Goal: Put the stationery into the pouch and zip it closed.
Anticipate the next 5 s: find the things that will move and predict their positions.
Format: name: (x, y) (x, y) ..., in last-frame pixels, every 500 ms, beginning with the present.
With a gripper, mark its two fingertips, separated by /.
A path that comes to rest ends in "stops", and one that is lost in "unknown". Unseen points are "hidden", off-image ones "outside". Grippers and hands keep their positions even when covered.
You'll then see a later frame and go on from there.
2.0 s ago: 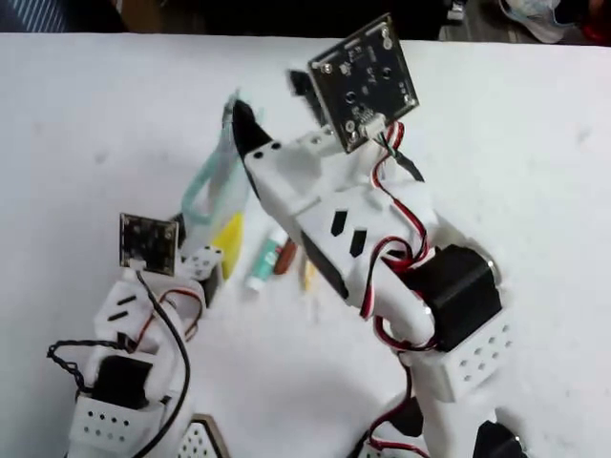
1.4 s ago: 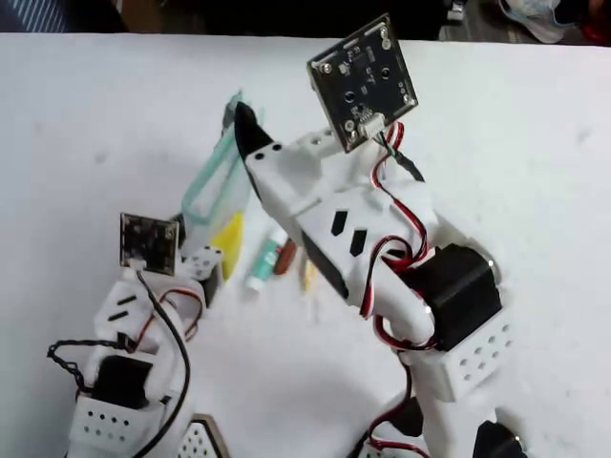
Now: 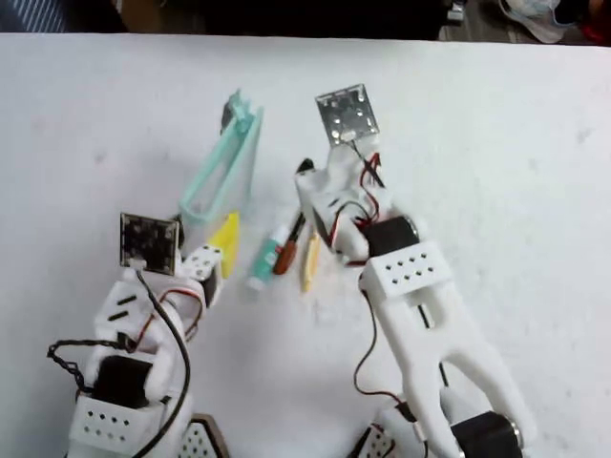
yellow pen: (315, 237) (315, 237) (315, 237) (315, 237) (315, 237) (320, 237) (325, 237) (329, 236) (334, 232) stops
right gripper: (306, 160)/(354, 148) (320, 175)/(358, 169) (309, 194)/(341, 187) (308, 201)/(339, 195) (311, 202)/(337, 196) (315, 202)/(333, 198) (319, 202)/(329, 200) (322, 198)/(331, 196) (326, 188)/(336, 186) (327, 184)/(338, 182) (329, 183)/(340, 180)

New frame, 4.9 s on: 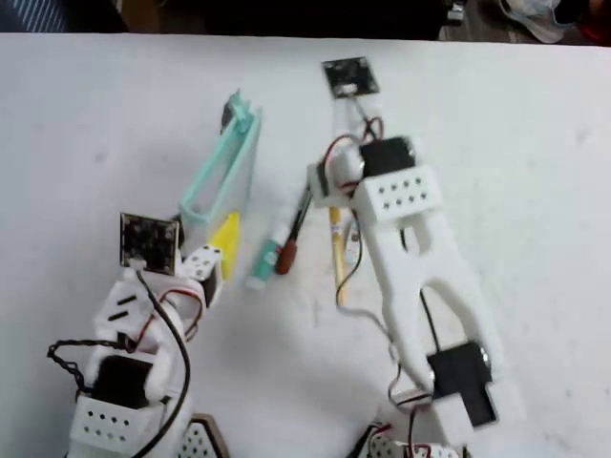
yellow pen: (337, 237) (339, 216) (341, 189) (272, 162) (219, 139) (208, 148) (223, 147) hidden hidden hidden hidden
right gripper: (327, 186)/(339, 183) (333, 172)/(346, 170) (333, 149)/(348, 145) (246, 127)/(265, 114) (187, 106)/(205, 91) (178, 118)/(194, 102) (198, 117)/(215, 103) (214, 113)/(239, 89) (240, 125)/(270, 100) (280, 141)/(308, 124) (319, 157)/(346, 149)

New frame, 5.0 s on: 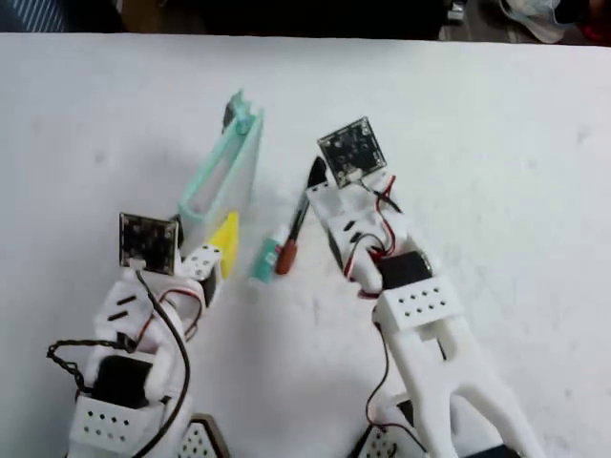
red-capped black marker: (298, 224) (298, 224) (298, 224) (298, 224) (298, 224) (306, 224) (315, 223) (319, 222) (318, 221) (317, 218) (317, 213)
right gripper: (319, 157)/(346, 149) (313, 177)/(342, 172) (315, 191)/(345, 188) (300, 194)/(327, 189) (301, 186)/(325, 181) (304, 183)/(324, 179) (308, 182)/(322, 179) (308, 178)/(320, 176) (307, 171)/(318, 169) (305, 165)/(318, 163) (304, 159)/(318, 156)

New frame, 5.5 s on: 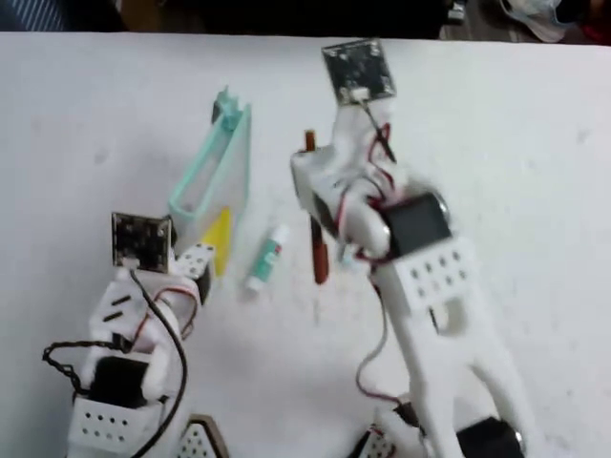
teal mesh zipper pouch: (213, 178) (213, 178) (232, 185) (232, 185) (232, 185) (231, 185) (227, 184) (209, 180) (200, 185) (195, 186) (195, 186)
red-capped black marker: (316, 209) (318, 159) (247, 139) (240, 137) (236, 149) hidden hidden hidden hidden hidden hidden
left gripper: (221, 207)/(228, 208) (221, 207)/(229, 208) (241, 215)/(248, 216) (241, 215)/(248, 216) (240, 215)/(248, 215) (238, 214)/(245, 215) (234, 212)/(242, 213) (218, 206)/(225, 207) (205, 203)/(213, 204) (199, 202)/(206, 203) (199, 202)/(206, 203)
right gripper: (302, 153)/(318, 149) (312, 105)/(330, 101) (243, 92)/(265, 81) (234, 90)/(257, 81) (231, 109)/(258, 97) (254, 118)/(305, 95) (317, 121)/(369, 109) (336, 194)/(380, 189) (301, 219)/(341, 207) (271, 242)/(306, 229) (268, 247)/(299, 236)

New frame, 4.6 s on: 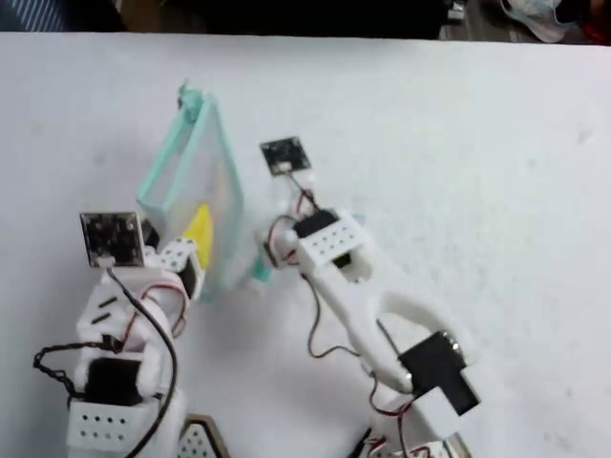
teal mesh zipper pouch: (195, 186) (195, 186) (197, 186) (204, 185) (216, 183) stops
green and white glue stick: (267, 259) (273, 261) (281, 261) (288, 258) (289, 258) (306, 235) (320, 189) (328, 178) (285, 144) (227, 122) (200, 130)
left gripper: (199, 202)/(206, 203) (199, 202)/(206, 203) (202, 202)/(209, 203) (209, 204)/(217, 205) (224, 211)/(232, 212) (229, 213)/(237, 214) (229, 213)/(237, 214) (229, 213)/(237, 214) (233, 214)/(240, 215) stops
right gripper: (269, 243)/(305, 230) (268, 248)/(297, 238) (272, 244)/(296, 237) (278, 236)/(297, 233) (279, 236)/(298, 232) (297, 211)/(316, 208) (308, 163)/(335, 157) (309, 159)/(342, 143) (260, 128)/(300, 105) (201, 109)/(238, 84) (174, 118)/(202, 95)

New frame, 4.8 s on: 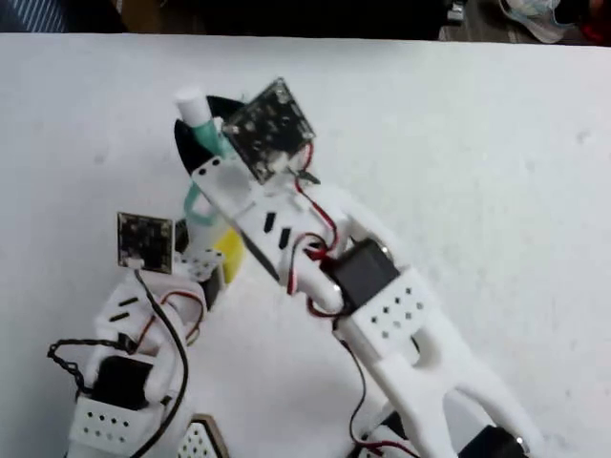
white and blue eraser: hidden hidden hidden (353, 240) (353, 240) (353, 240) (353, 240) (353, 240) (355, 240) (357, 239) (347, 185)
right gripper: (178, 120)/(206, 96) (169, 115)/(197, 93) (196, 139)/(238, 109) (238, 162)/(287, 135) (303, 185)/(347, 177) (337, 207)/(377, 209) (339, 226)/(371, 228) (344, 232)/(372, 235) (344, 232)/(369, 235) (345, 232)/(367, 235) (337, 176)/(362, 179)

